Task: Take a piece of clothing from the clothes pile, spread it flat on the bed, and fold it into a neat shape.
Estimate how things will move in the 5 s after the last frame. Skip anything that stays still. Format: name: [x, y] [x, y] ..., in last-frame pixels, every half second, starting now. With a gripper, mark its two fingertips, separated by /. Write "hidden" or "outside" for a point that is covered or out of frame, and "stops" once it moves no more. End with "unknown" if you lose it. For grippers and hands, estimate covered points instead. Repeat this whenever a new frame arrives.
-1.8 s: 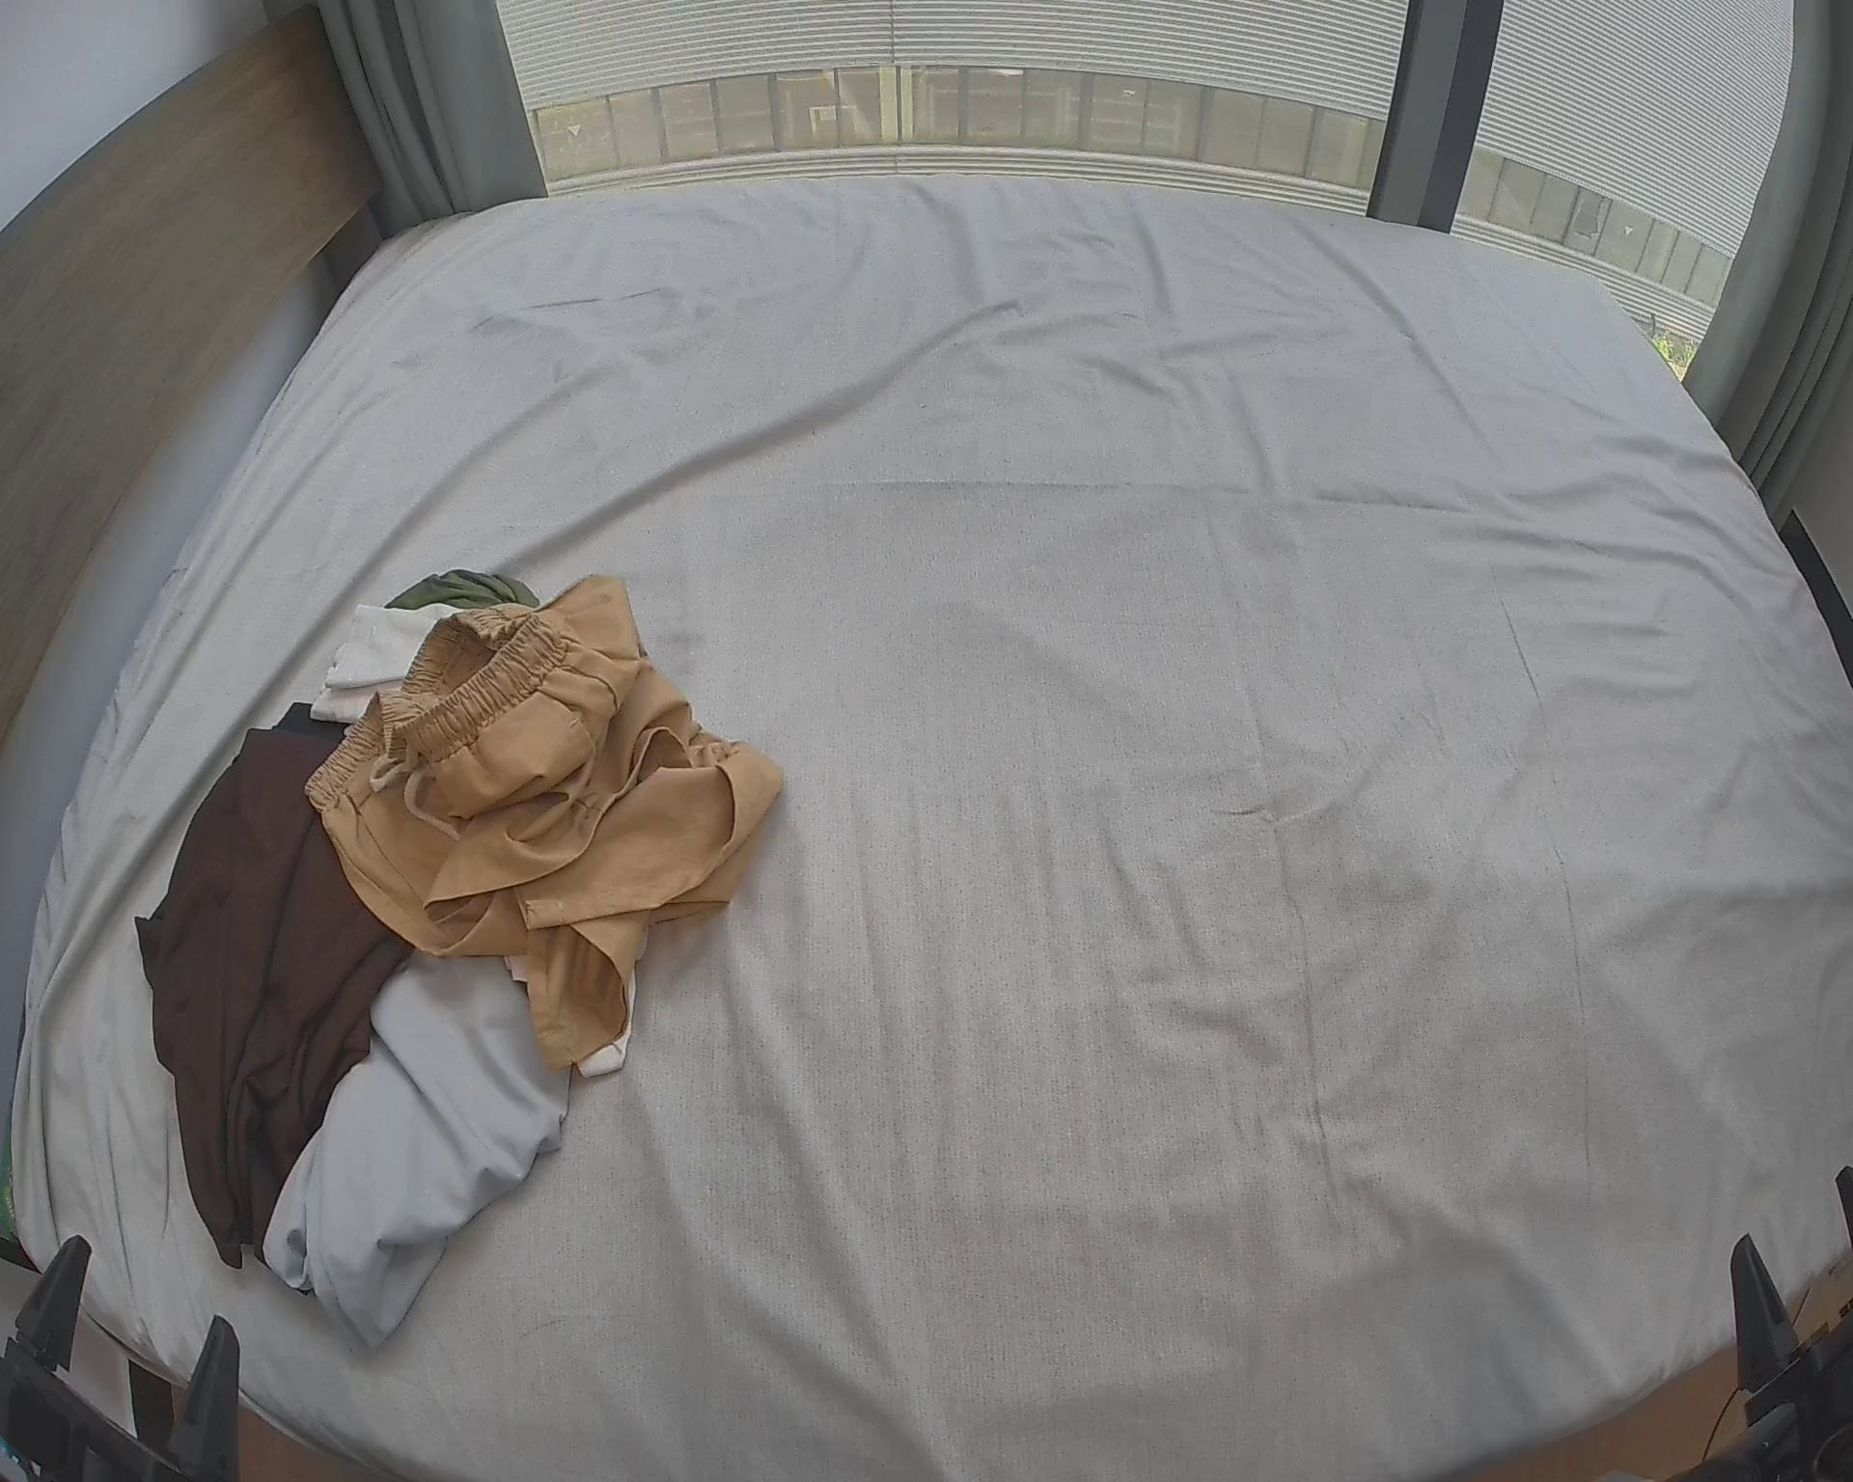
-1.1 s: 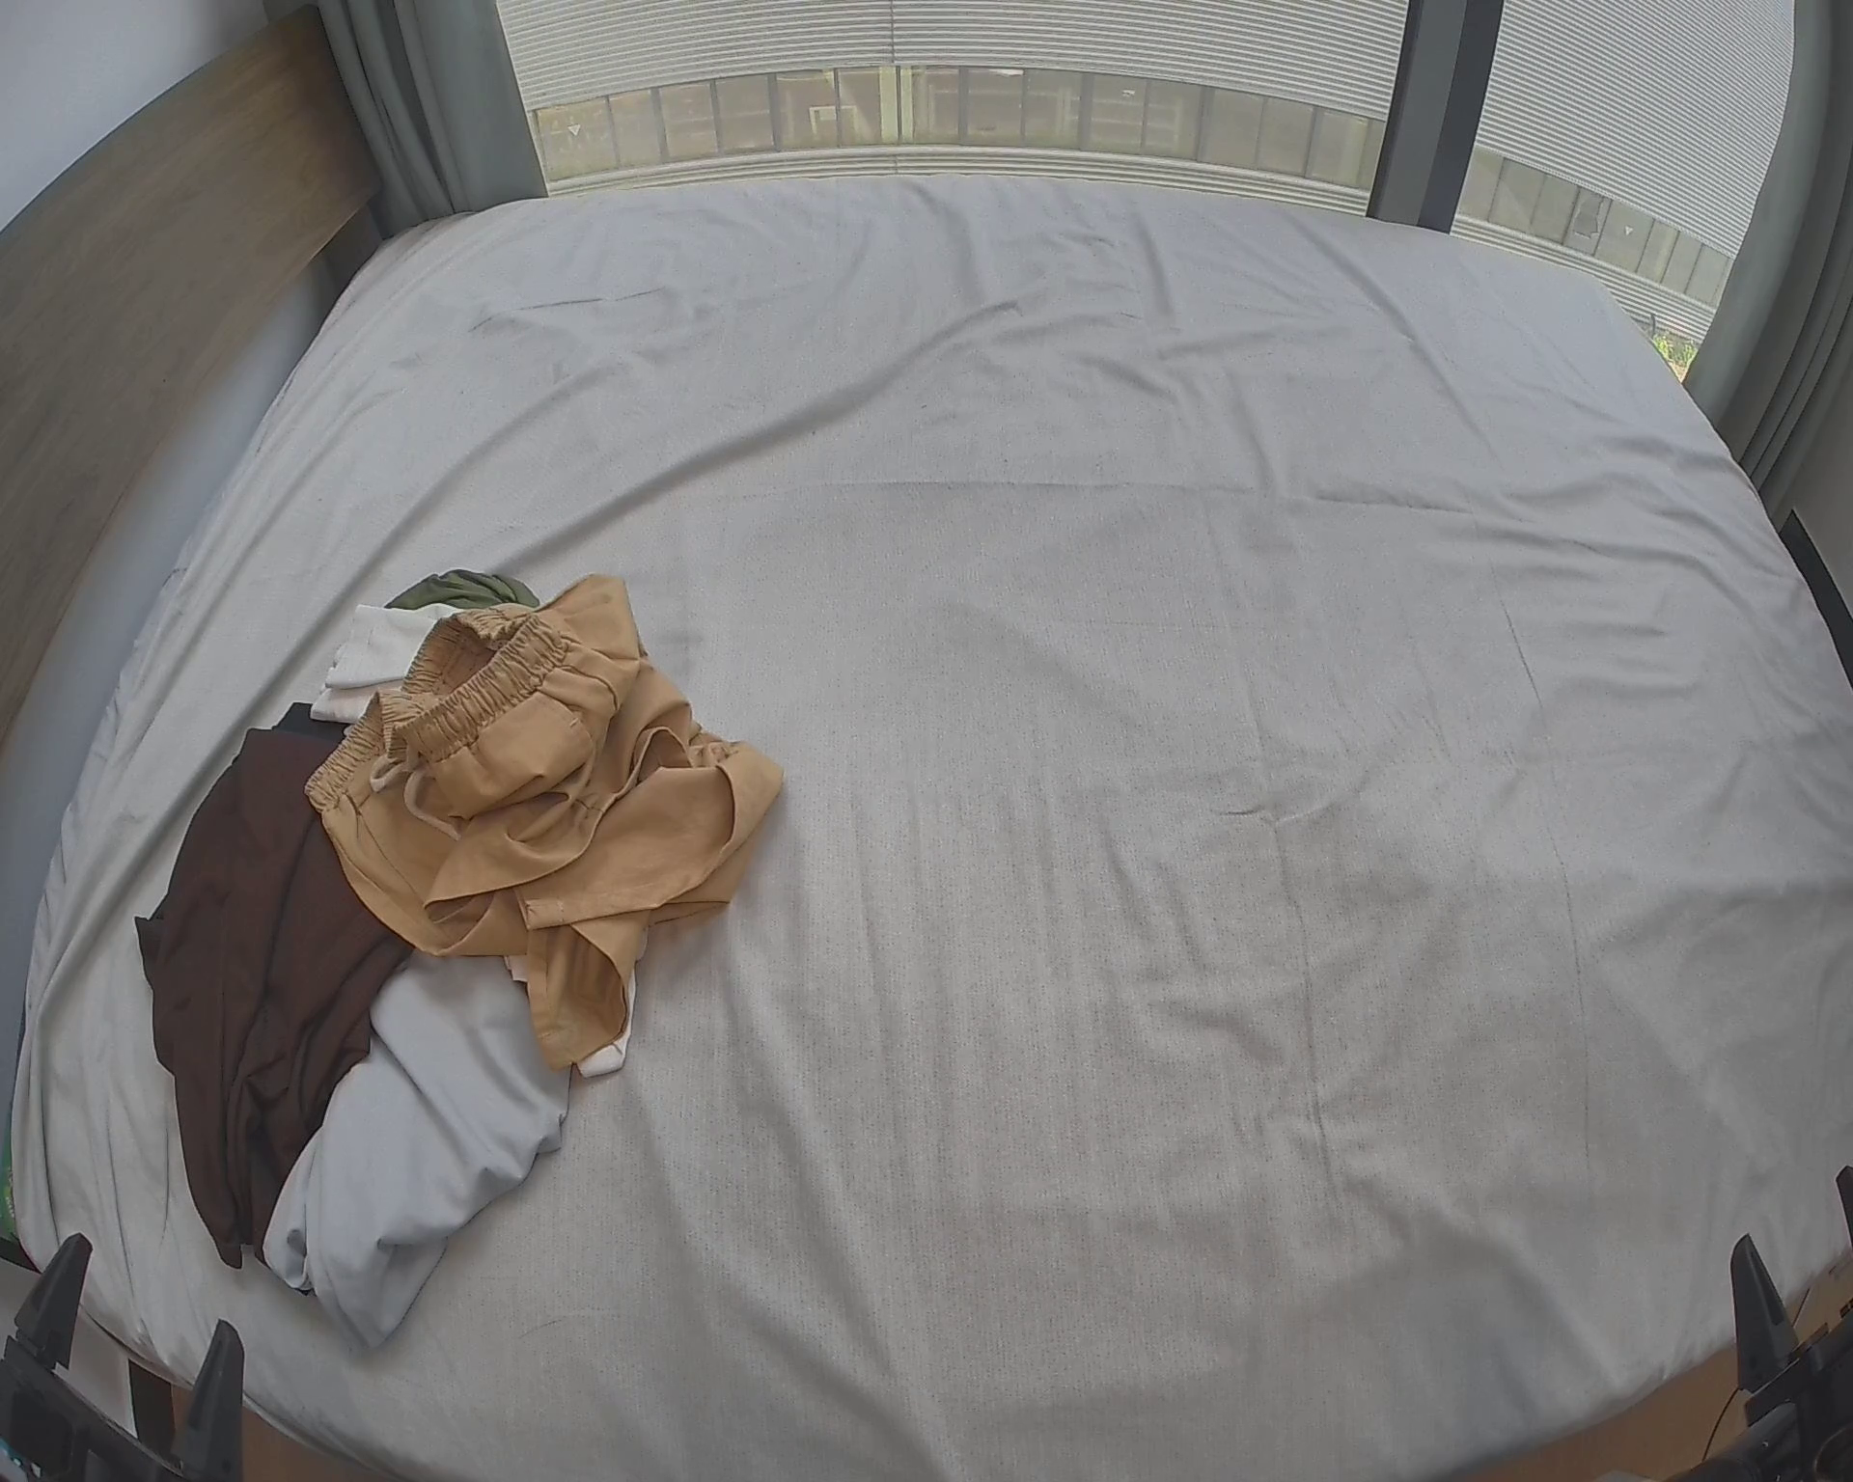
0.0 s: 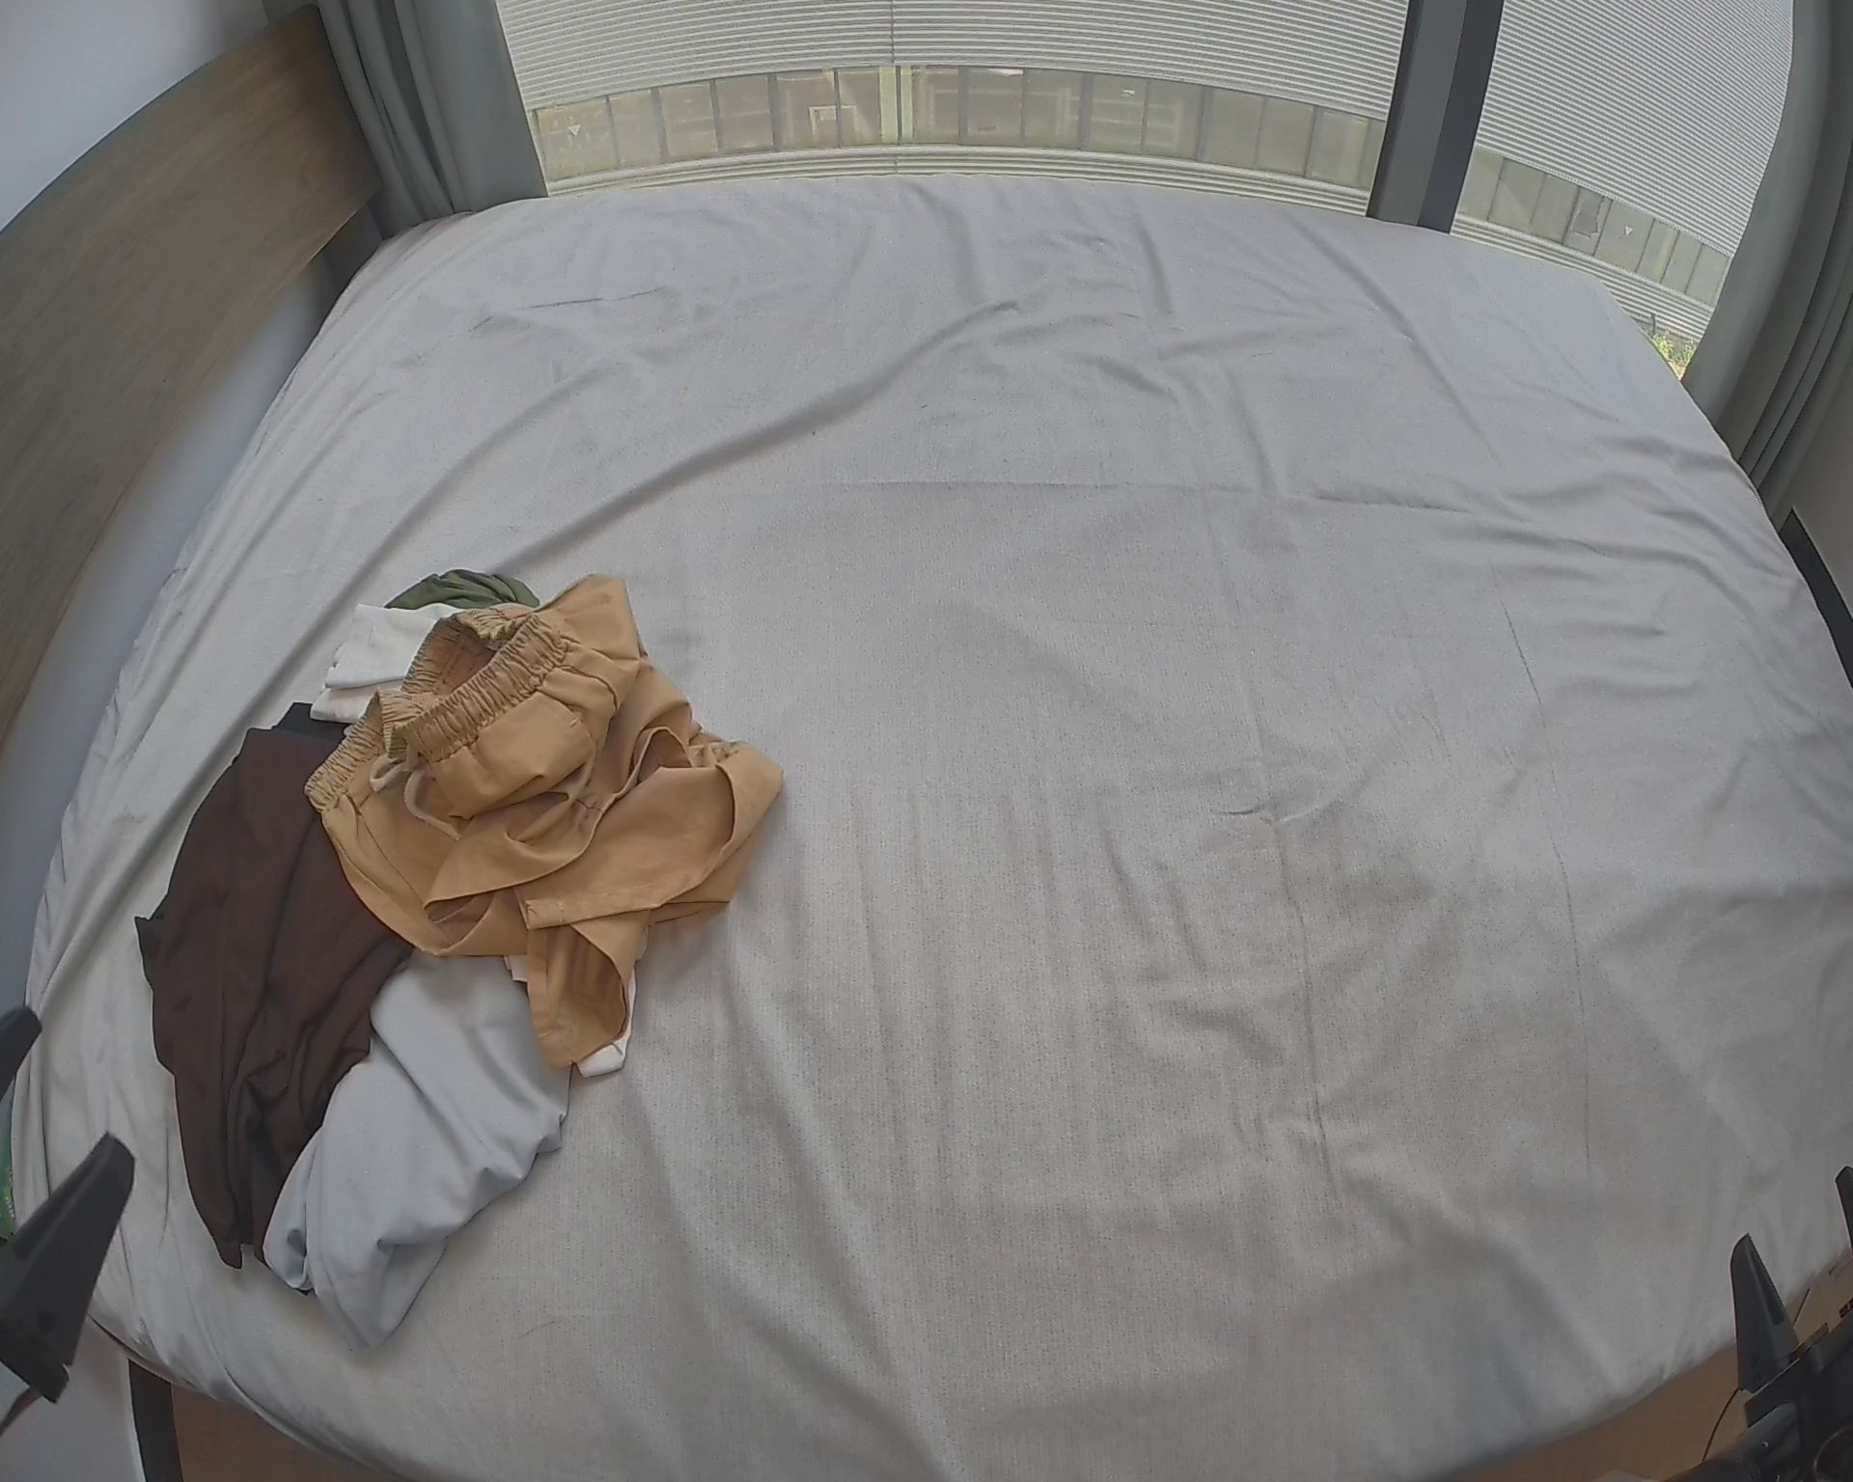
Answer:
robot's left gripper: [30, 1015]/[112, 1146] [184, 863]/[282, 963] [315, 795]/[432, 834] [365, 746]/[459, 734] [379, 712]/[476, 697] [416, 669]/[513, 653] [464, 722]/[561, 709] [481, 750]/[579, 743] [548, 717]/[647, 711] [583, 723]/[611, 722] [587, 726]/[596, 726]

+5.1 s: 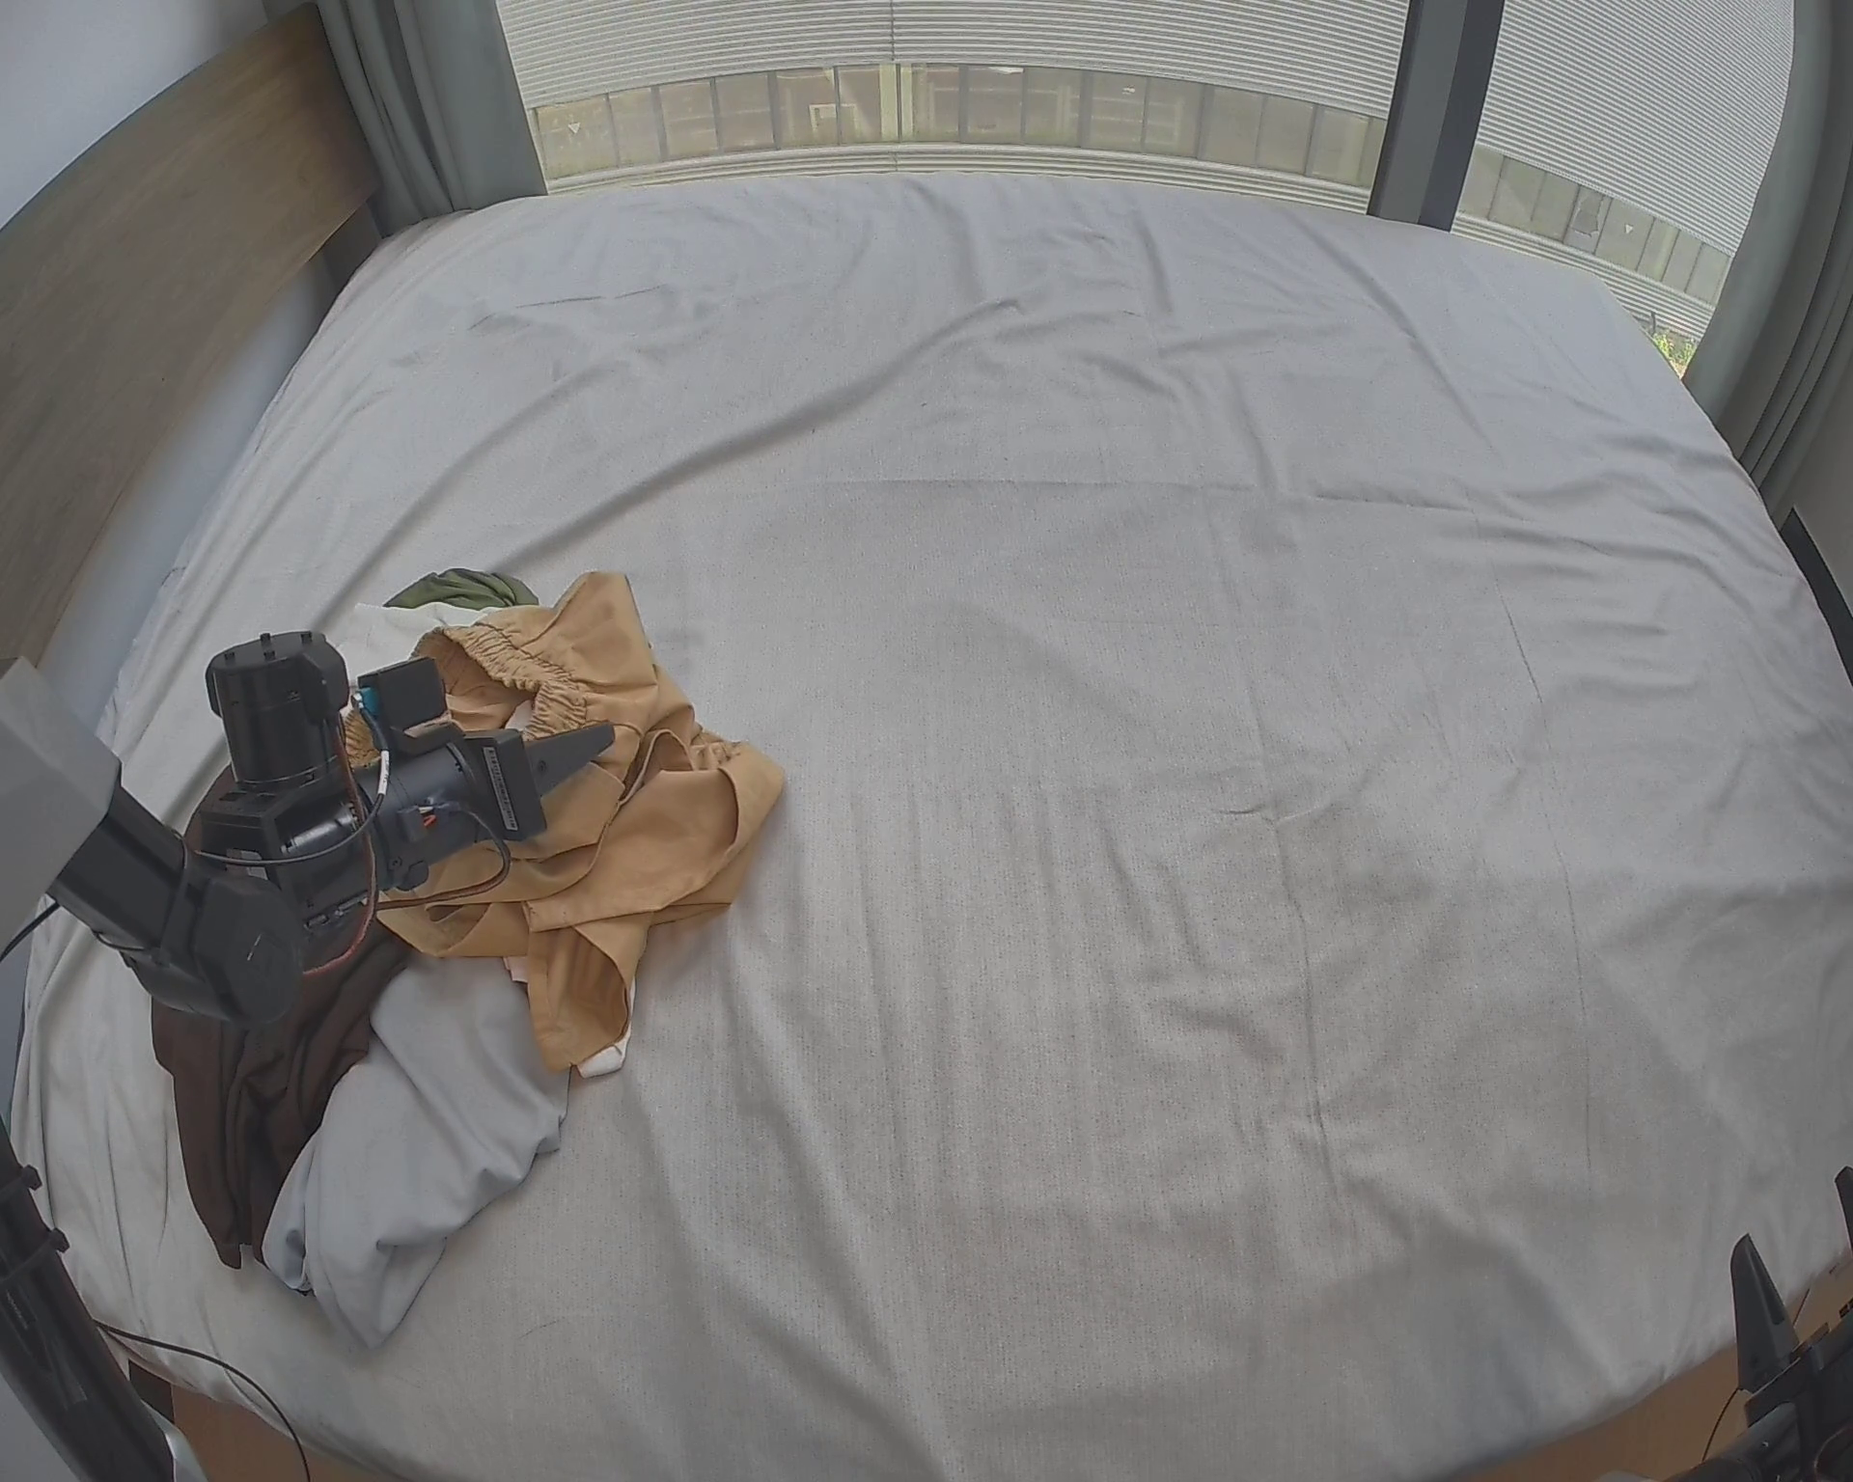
tan drawstring shorts: [556, 802] [556, 802] [556, 799] [576, 837] [617, 860] [692, 861] [766, 862] [823, 872] [854, 894] [869, 874] [866, 877]
robot's left gripper: [572, 731]/[607, 730] [561, 735]/[630, 735] [597, 729]/[603, 729] [564, 617]/[570, 615] [563, 665]/[568, 665] [703, 704]/[709, 705] [871, 561]/[880, 561] [950, 460]/[959, 457] [922, 566]/[930, 565] [935, 515]/[943, 514] [930, 527]/[938, 526]
robot's right gripper: [1752, 1230]/[1847, 1167] [1752, 1230]/[1847, 1167] [1752, 1230]/[1847, 1167] [1752, 1230]/[1847, 1167] [1752, 1230]/[1847, 1167] [1753, 1230]/[1847, 1167] [1752, 1230]/[1847, 1167] [1752, 1230]/[1847, 1167] [1753, 1230]/[1848, 1166] [1760, 1222]/outside outside

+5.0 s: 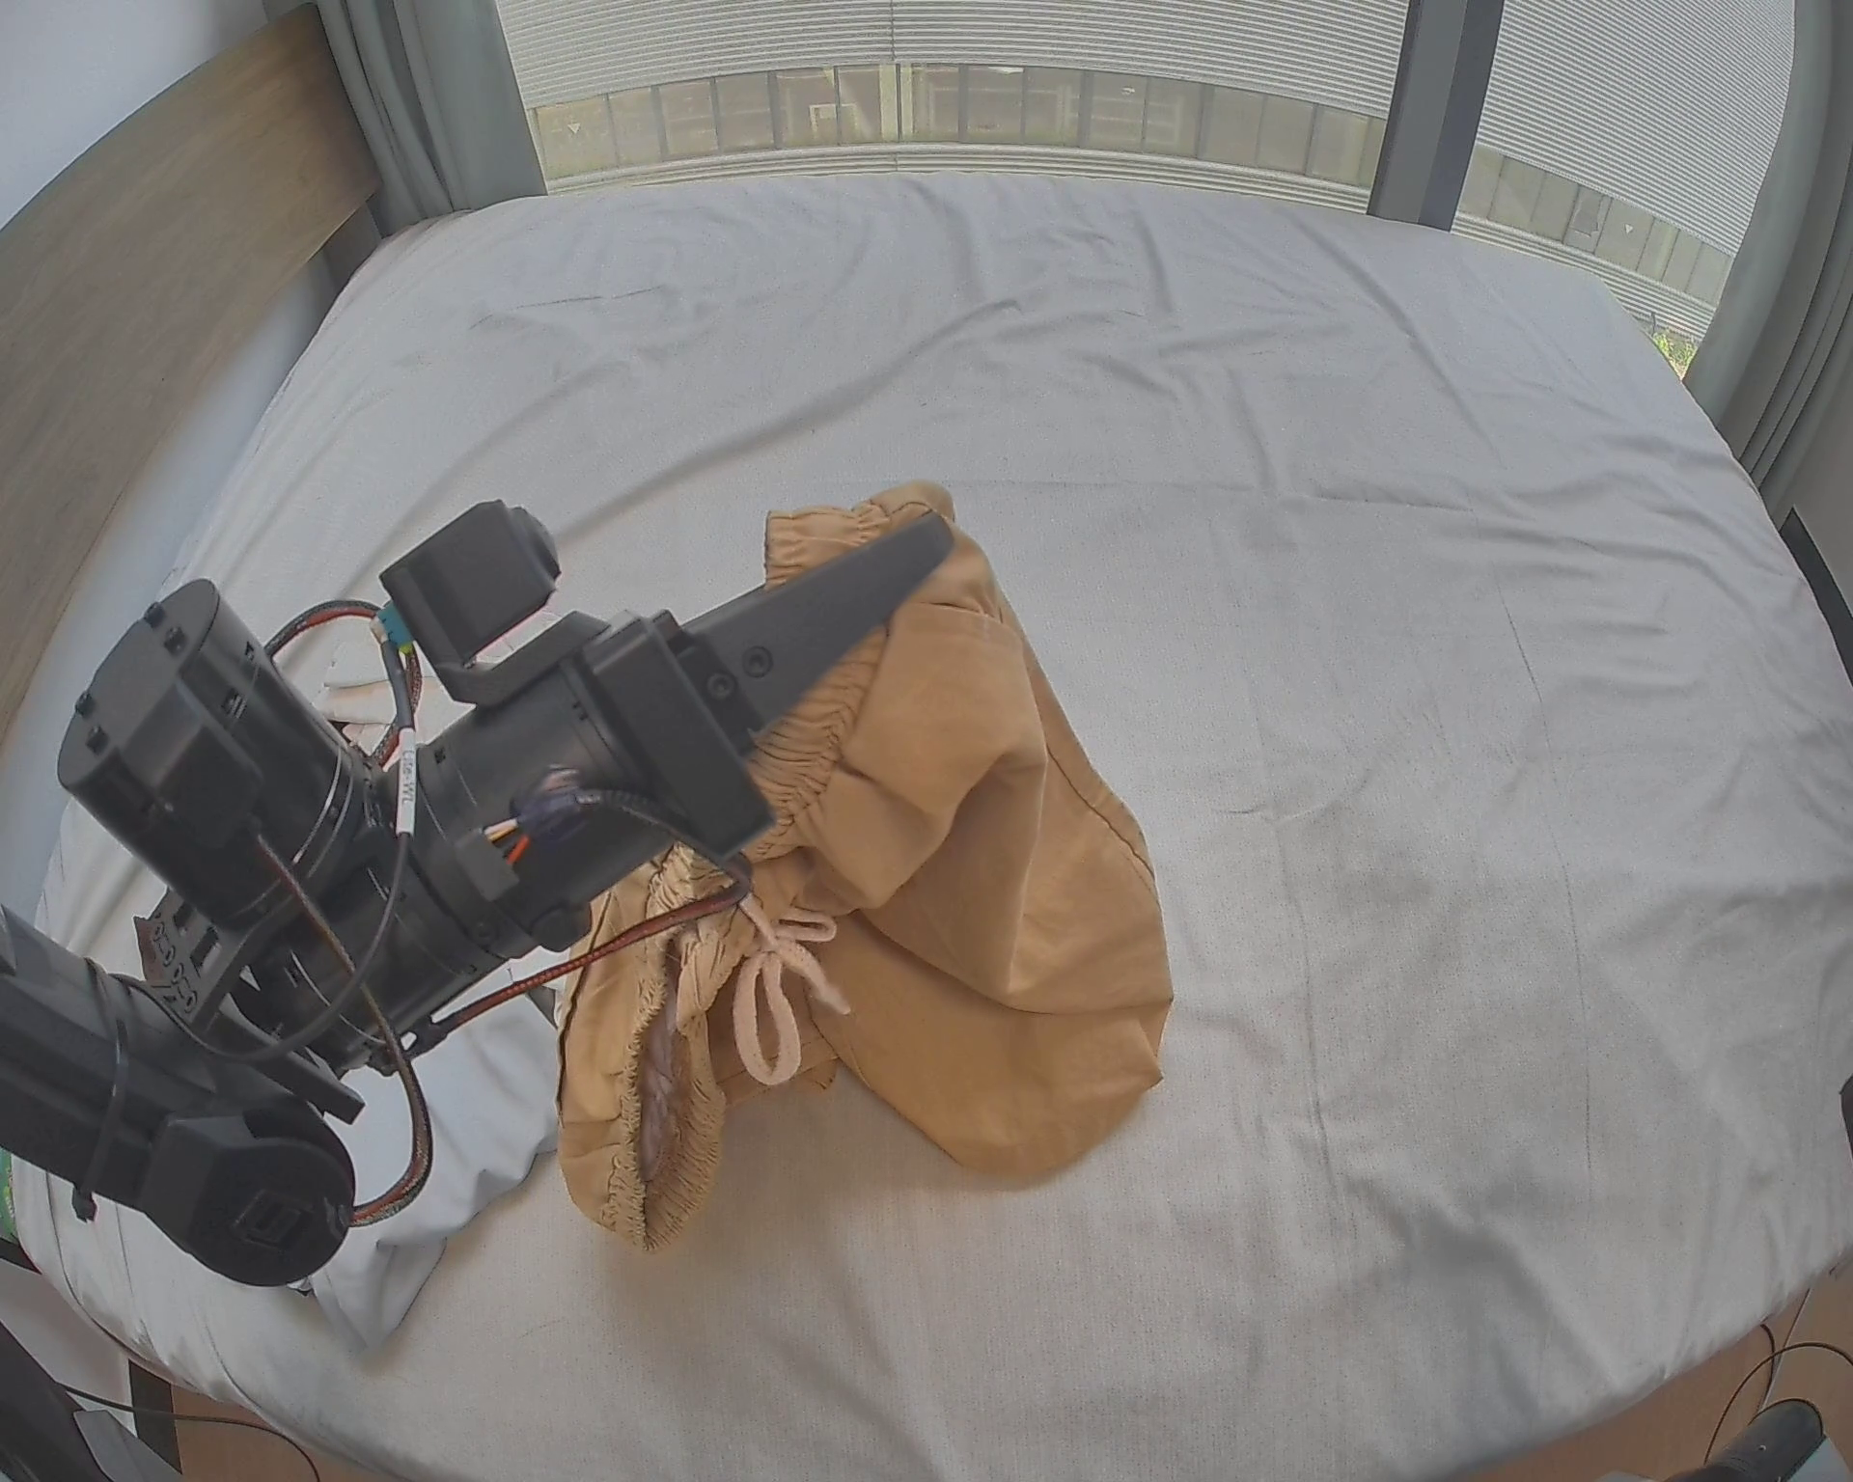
tan drawstring shorts: [866, 877] [859, 861] [841, 832] [836, 826] [830, 819] [828, 815] [837, 805] [855, 797] [847, 831] [825, 865] [818, 860]
robot's left gripper: [930, 527]/[938, 526] [912, 504]/[920, 502] [797, 399]/[803, 396] [775, 393]/[782, 390] [774, 385]/[780, 381] [774, 386]/[780, 382] [775, 376]/[781, 373] [768, 382]/[773, 378] [698, 577]/[703, 574] [689, 579]/[694, 577] [676, 564]/[681, 562]
robot's right gripper: outside [1707, 851]/[1674, 794] [1310, 885]/[1373, 856] [1179, 980]/[1260, 959] [1114, 1035]/[1196, 1030] [1088, 1003]/[1163, 1007] [1139, 984]/[1142, 986] [1251, 845]/[1253, 846] [1284, 886]/[1286, 887] [1201, 1055]/[1205, 1054] [1153, 1044]/[1210, 1045]

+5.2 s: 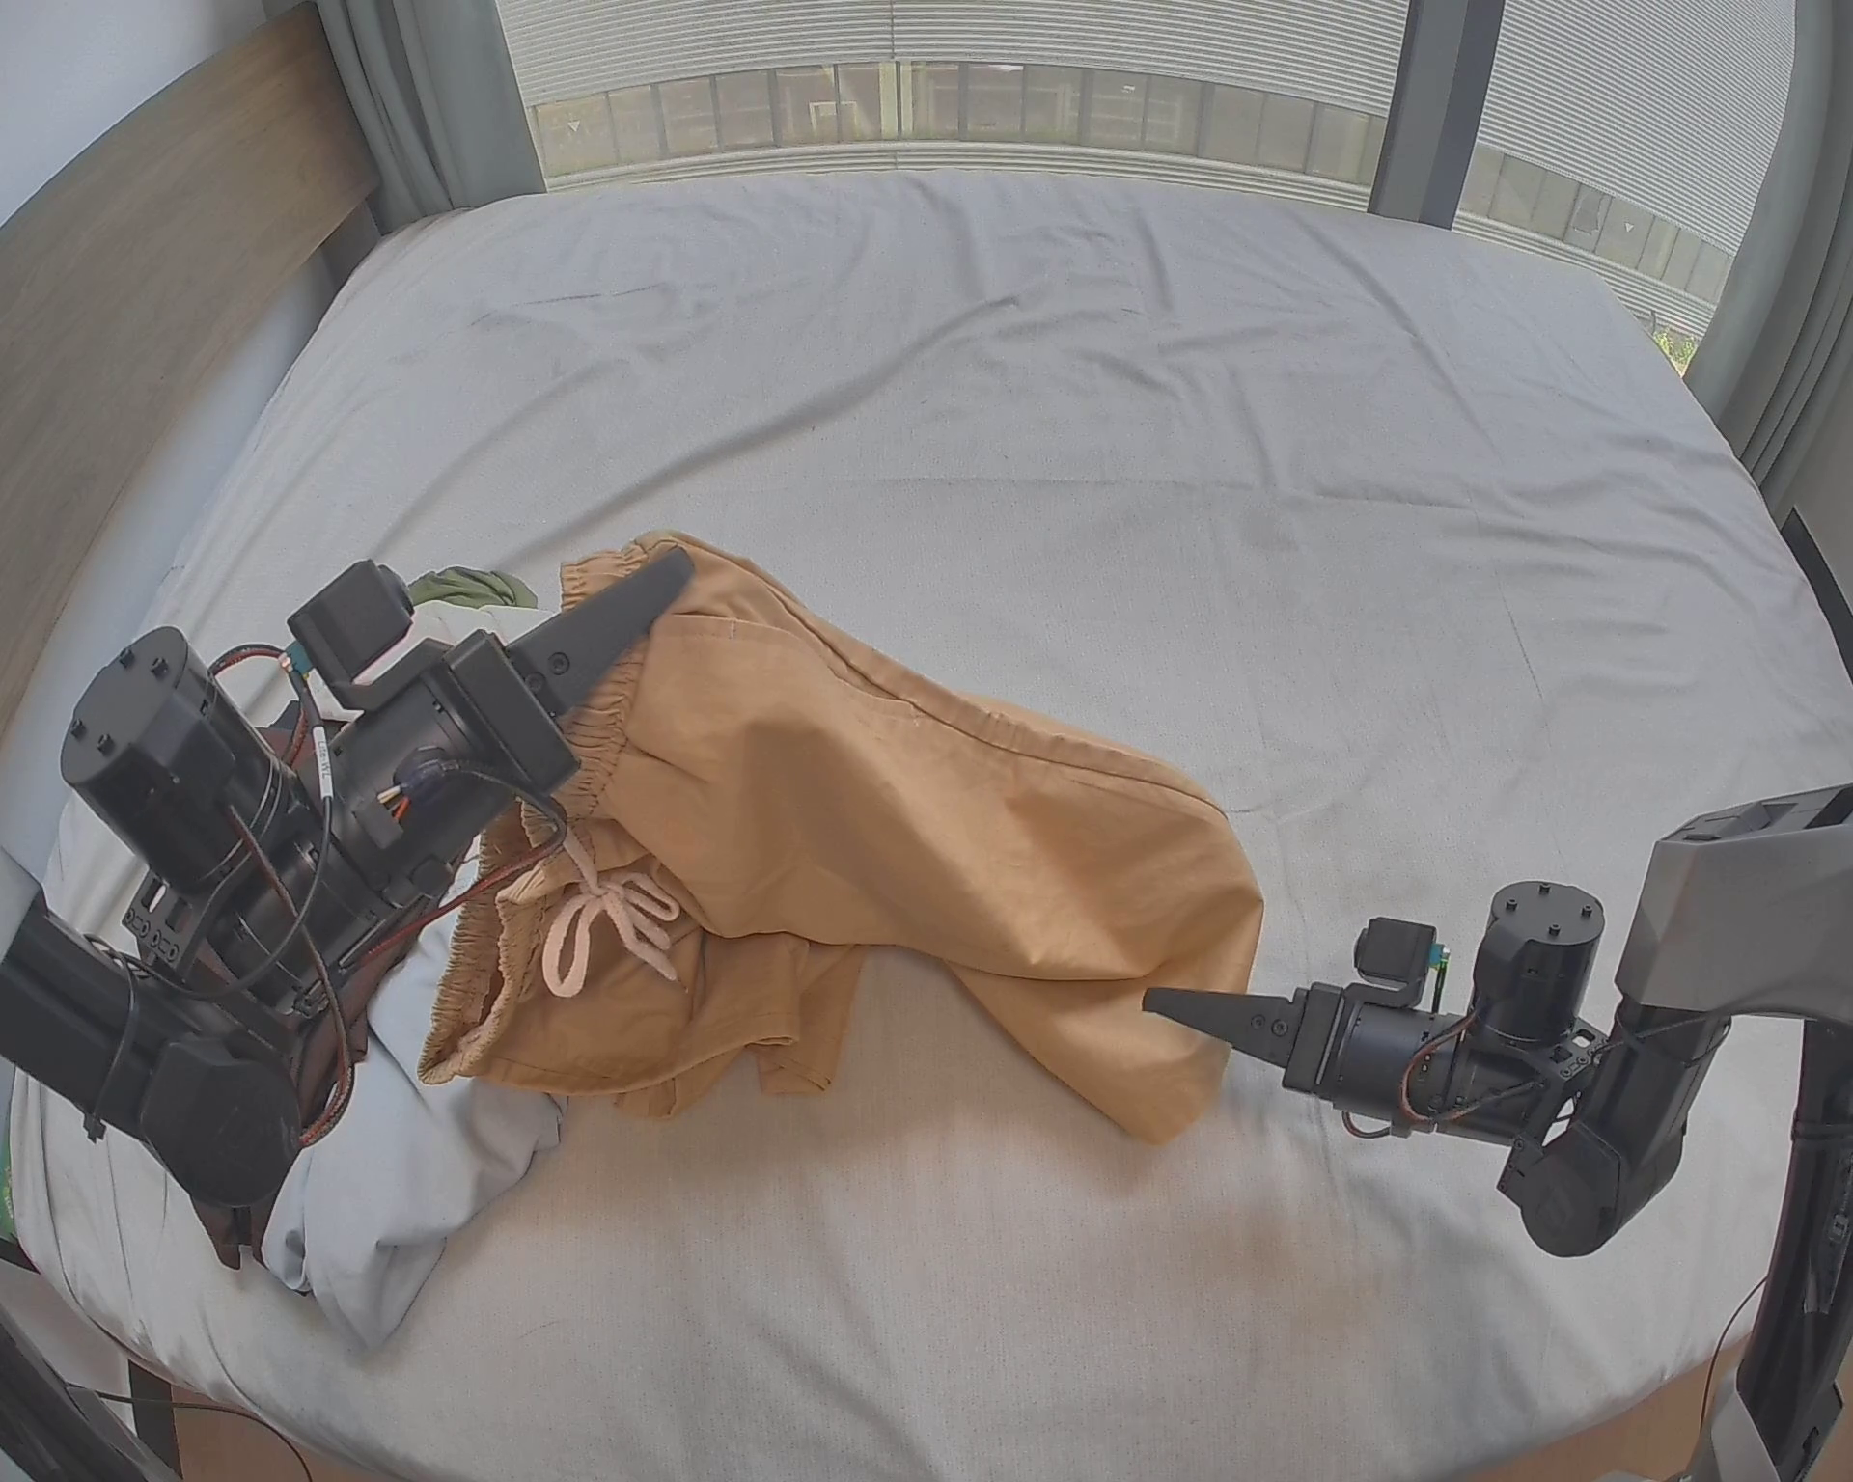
tan drawstring shorts: [816, 857] [816, 854] [811, 852] [808, 851] [809, 851] [811, 850] [814, 848] [814, 845] [816, 839] [841, 790] [885, 778]
robot's left gripper: [675, 562]/[680, 560] [669, 559]/[674, 556] [654, 560]/[659, 557] [654, 558]/[658, 556] [655, 557]/[659, 555] [650, 560]/[655, 558] [648, 563]/[652, 561] [646, 566]/[651, 564] [645, 566]/[650, 564] [665, 526]/[670, 524] [589, 447]/[590, 441]
robot's right gripper: [1152, 992]/[1201, 1014] [1138, 936]/[1180, 971] [1255, 837]/[1281, 888] [1244, 881]/[1276, 926] [1177, 843]/[1211, 882] [1211, 766]/[1238, 810] [1224, 716]/[1242, 771] [1212, 698]/[1228, 755] [1220, 710]/[1228, 738] [1291, 645]/[1291, 648] [1425, 526]/[1423, 531]

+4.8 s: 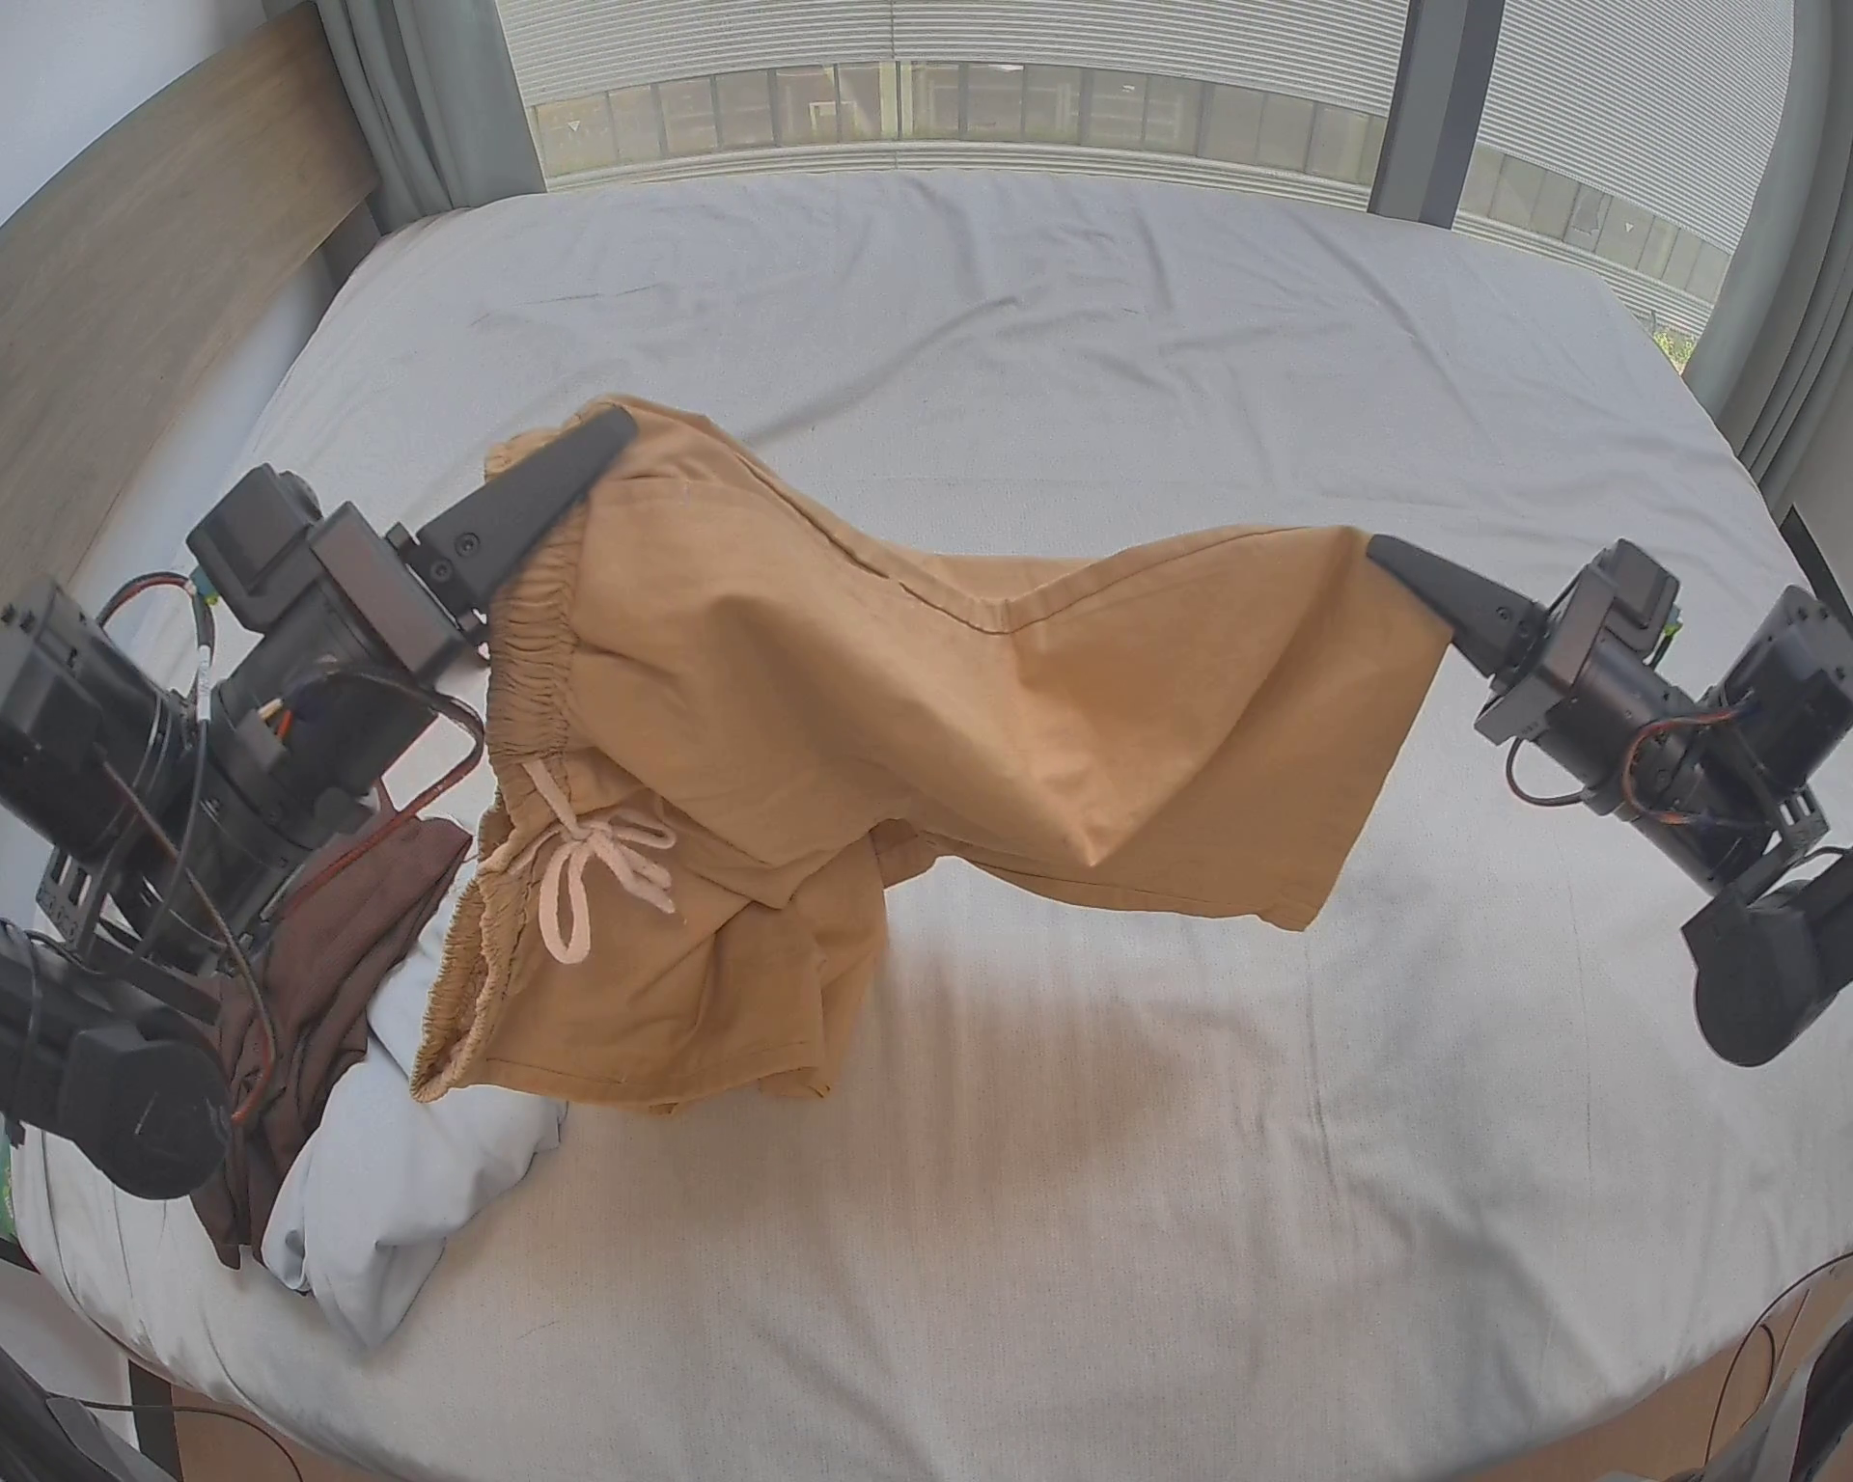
tan drawstring shorts: [869, 741] [909, 834] [883, 875] [863, 910] [865, 909] [868, 909] [869, 909] [871, 907] [878, 867] [920, 773] [967, 727]
robot's left gripper: [619, 426]/[621, 420] [587, 633]/[590, 632] [606, 741]/[610, 742] [610, 741]/[614, 741] [611, 744]/[616, 744] [611, 743]/[616, 744] [616, 742]/[620, 743] [616, 742]/[620, 743] [625, 685]/[629, 685] [578, 478]/[581, 476] [563, 424]/[566, 422]
robot's right gripper: [1379, 537]/[1378, 541] [1406, 673]/[1406, 675] [1283, 965]/[1285, 964] [1229, 1047]/[1231, 1045] [1215, 966]/[1249, 971] [1186, 956]/[1218, 958] [1170, 959]/[1204, 958] [1185, 947]/[1187, 947] [1248, 846]/[1250, 847] [1447, 622]/[1446, 625] [1535, 524]/[1534, 527]

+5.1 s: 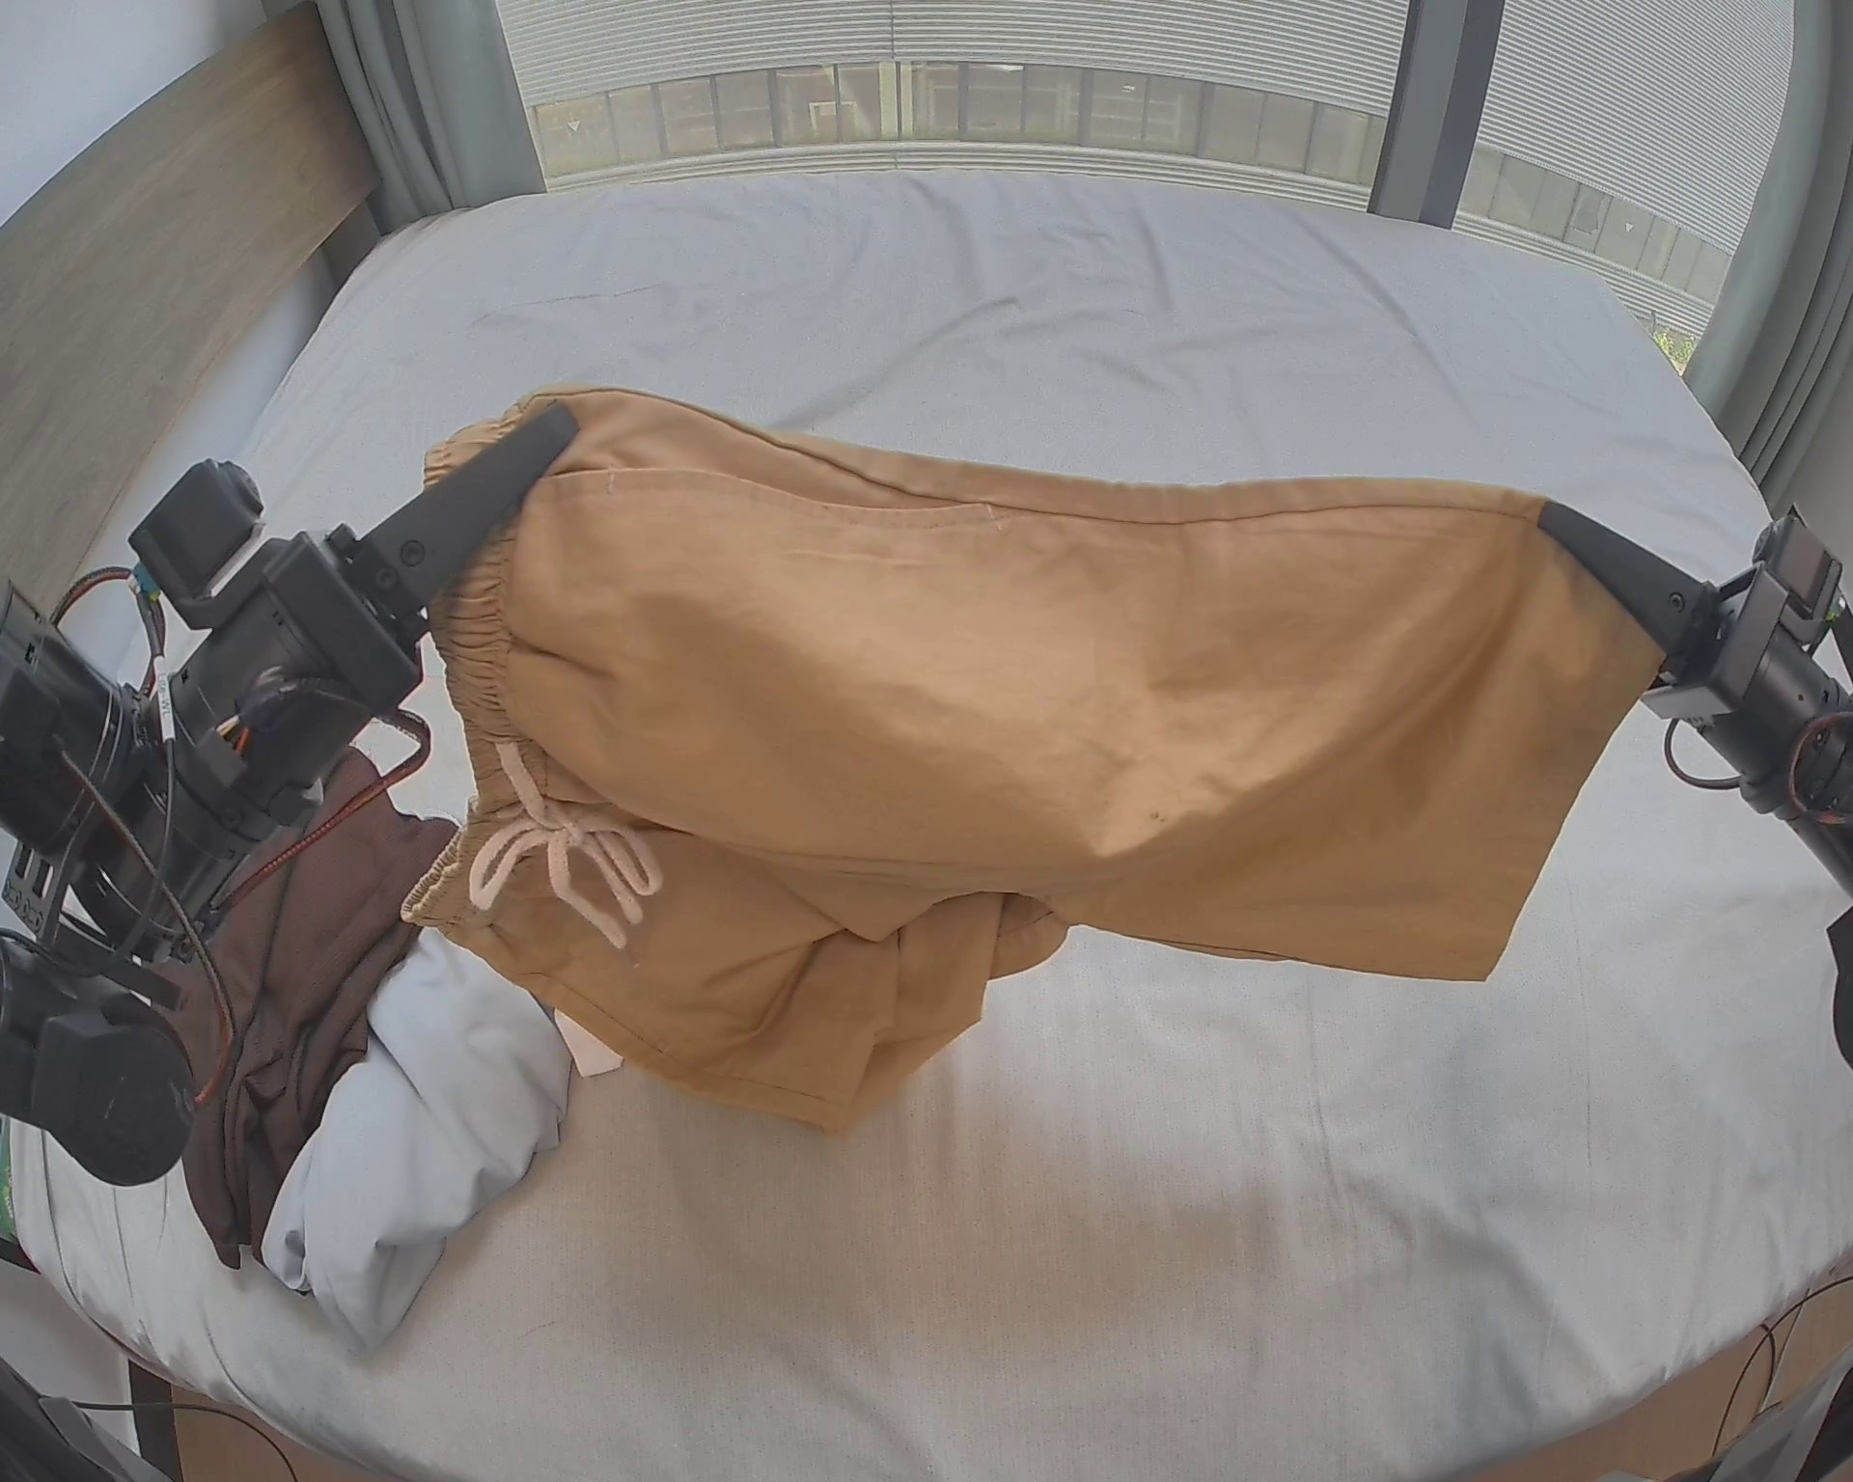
tan drawstring shorts: [976, 721] [1031, 697] [1012, 720] [972, 745] [973, 757] [969, 749] [961, 750] [961, 764] [961, 758] [964, 766] [953, 799]
robot's left gripper: [555, 416]/[558, 414] [546, 472]/[550, 470] [498, 533]/[501, 532] [490, 501]/[492, 500] [569, 535]/[574, 533] [611, 516]/[616, 514] [650, 512]/[655, 510] [668, 524]/[673, 521] [670, 523]/[675, 520] [656, 529]/[696, 511] [622, 530]/[708, 489]
robot's right gripper: [1555, 502]/[1553, 505] [1642, 411]/[1640, 414] [1631, 466]/[1629, 469] [1541, 543]/[1540, 545] [1472, 519]/[1472, 522] [1414, 529]/[1415, 531] [1377, 538]/[1378, 540] [1359, 551]/[1360, 553] [1350, 528]/[1351, 530] [1337, 526]/[1339, 530] [1330, 494]/[1354, 537]

